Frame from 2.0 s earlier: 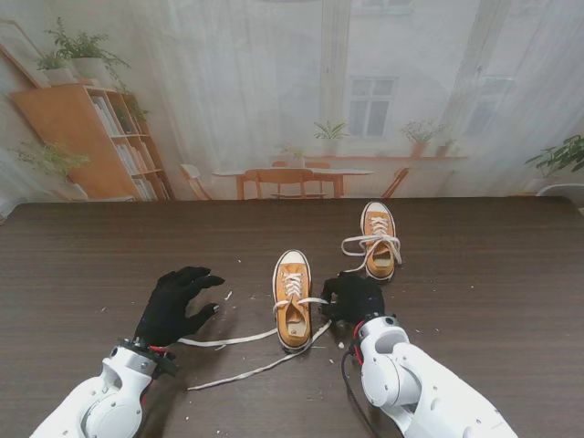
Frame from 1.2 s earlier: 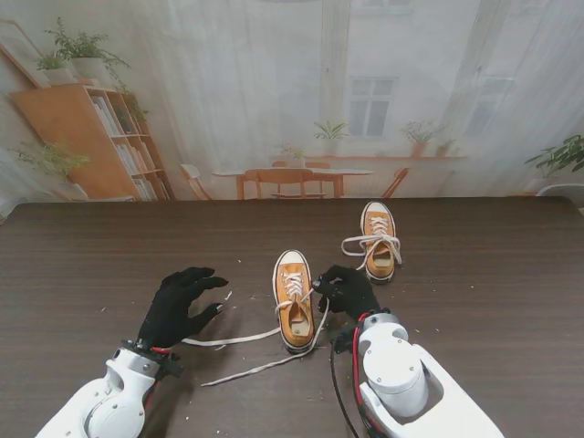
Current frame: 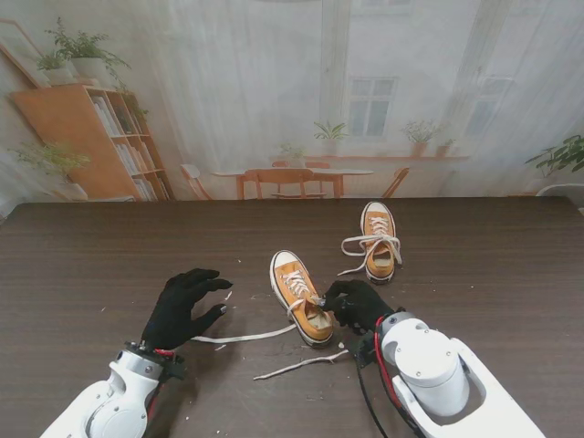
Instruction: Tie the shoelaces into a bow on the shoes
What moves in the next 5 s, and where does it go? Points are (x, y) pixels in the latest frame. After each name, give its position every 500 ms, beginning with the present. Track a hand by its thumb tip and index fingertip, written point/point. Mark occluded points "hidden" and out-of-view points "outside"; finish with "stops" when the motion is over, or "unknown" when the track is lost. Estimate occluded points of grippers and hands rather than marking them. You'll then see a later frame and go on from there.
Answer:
left black-gloved robot hand: (224, 308)/(232, 285) (259, 311)/(257, 286) (288, 320)/(281, 294) (296, 317)/(291, 288) (300, 315)/(295, 284) (299, 314)/(295, 284) (299, 314)/(295, 283) (298, 308)/(295, 277) (299, 301)/(296, 276) (300, 296)/(294, 273) (296, 292)/(289, 271)
right black-gloved robot hand: (319, 303)/(324, 297) (326, 302)/(332, 294) (339, 301)/(345, 293) (346, 305)/(351, 297) (349, 308)/(354, 300) (348, 310)/(353, 302) (347, 312)/(352, 304) (351, 314)/(356, 306) (355, 318)/(360, 310) (355, 321)/(359, 312) (349, 318)/(353, 309)

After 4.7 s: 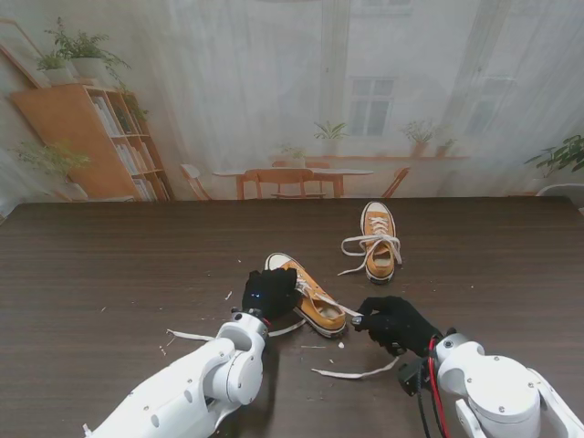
orange canvas sneaker: (305, 296) (301, 296) (297, 297) (301, 299) (296, 305) stops
left black-gloved robot hand: (300, 295)/(294, 272) (293, 291)/(286, 270) (289, 288)/(281, 269) (290, 287)/(281, 272) (290, 287)/(281, 271) (289, 287)/(280, 273) (289, 287)/(279, 275) (292, 284)/(281, 274) (297, 279)/(285, 272) (299, 280)/(287, 272) (294, 304)/(283, 284)
right black-gloved robot hand: (354, 321)/(359, 313) (346, 316)/(351, 308) (339, 314)/(344, 305) (336, 316)/(340, 308) (336, 319)/(340, 309) stops

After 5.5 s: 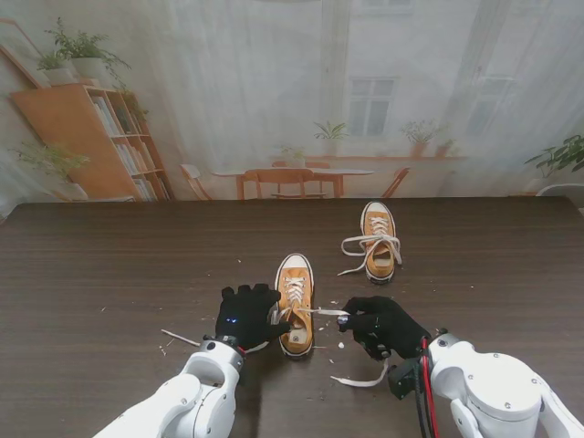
left black-gloved robot hand: (289, 327)/(278, 295) (289, 323)/(280, 294) (288, 318)/(282, 293) (285, 310)/(280, 289) (285, 296)/(277, 279) (293, 285)/(282, 271) (282, 308)/(274, 275) (273, 323)/(269, 286) (272, 318)/(269, 288) (271, 313)/(270, 290) (273, 306)/(271, 288)

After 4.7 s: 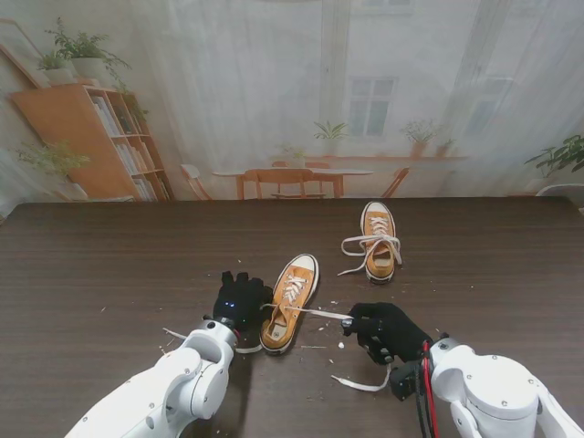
white shoelace: (295, 326) (295, 325) (296, 322) (297, 319) (298, 318) (299, 314) (297, 303) (297, 297) (300, 293) (305, 291) (305, 291)
left black-gloved robot hand: (271, 310)/(270, 291) (276, 301)/(272, 284) (283, 289)/(275, 276) (289, 279)/(279, 271) (287, 277)/(276, 270) (278, 274)/(267, 268) (256, 268)/(245, 261) (257, 267)/(261, 254) (285, 274)/(302, 257) (308, 283)/(315, 264) (310, 283)/(312, 268)
right black-gloved robot hand: (343, 324)/(349, 316) (343, 324)/(349, 316) (344, 324)/(349, 317) (344, 325)/(350, 317) (346, 326)/(351, 318) (348, 321)/(353, 313) (353, 304)/(357, 295) (347, 285)/(351, 274) (335, 266)/(337, 256) (321, 264)/(322, 253) (322, 269)/(320, 266)

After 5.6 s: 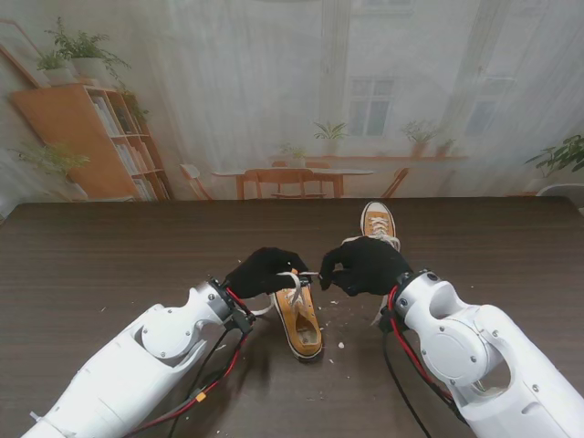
white shoelace: (305, 290) (304, 287) (301, 284) (295, 283) (289, 281) (288, 280) (287, 282) (286, 285) (286, 285) (287, 277) (288, 272)
left black-gloved robot hand: (308, 280)/(307, 271) (306, 284)/(305, 274) (302, 286)/(301, 274) (287, 288)/(288, 276) (266, 285)/(268, 276) (249, 282)/(254, 276) (248, 276)/(252, 271) (246, 270)/(251, 265) (246, 259)/(251, 254) (256, 233)/(262, 229) (278, 218)/(284, 215)
right black-gloved robot hand: (328, 276)/(323, 286) (333, 270)/(321, 272) (330, 274)/(305, 249) (330, 281)/(304, 238) (330, 277)/(314, 231) (318, 272)/(326, 221) (315, 266)/(320, 229) (312, 260)/(314, 238) (308, 255)/(308, 245) (295, 255)/(300, 248) (285, 261)/(289, 253)

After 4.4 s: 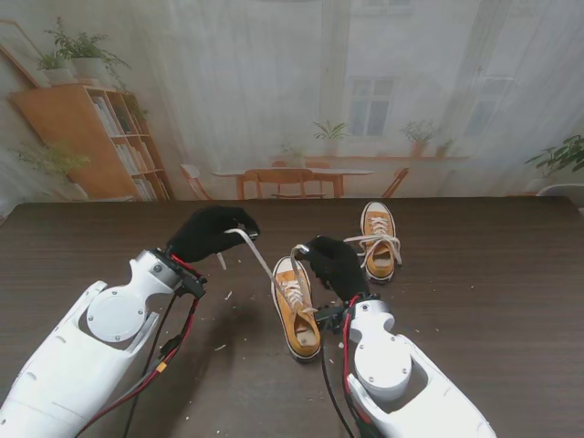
white shoelace: (287, 278) (287, 273) (292, 268) (296, 266) (296, 270) (290, 276) (295, 272) (294, 281) (294, 281) (295, 280) (291, 275)
left black-gloved robot hand: (252, 236)/(257, 232) (273, 221)/(278, 217) (300, 209)/(305, 204) (316, 204)/(318, 199) (308, 218)/(318, 207) (272, 243)/(295, 214) (257, 230)/(266, 197) (233, 226)/(241, 200) (265, 267)/(277, 237) (286, 279)/(291, 246) (270, 245)/(271, 230)
right black-gloved robot hand: (297, 255)/(302, 247) (286, 258)/(291, 251) (280, 270)/(282, 261) (277, 269)/(283, 261) (283, 265)/(289, 256) (284, 264)/(291, 255) (287, 258)/(296, 251) (289, 255)/(297, 247) (287, 255)/(297, 245) stops

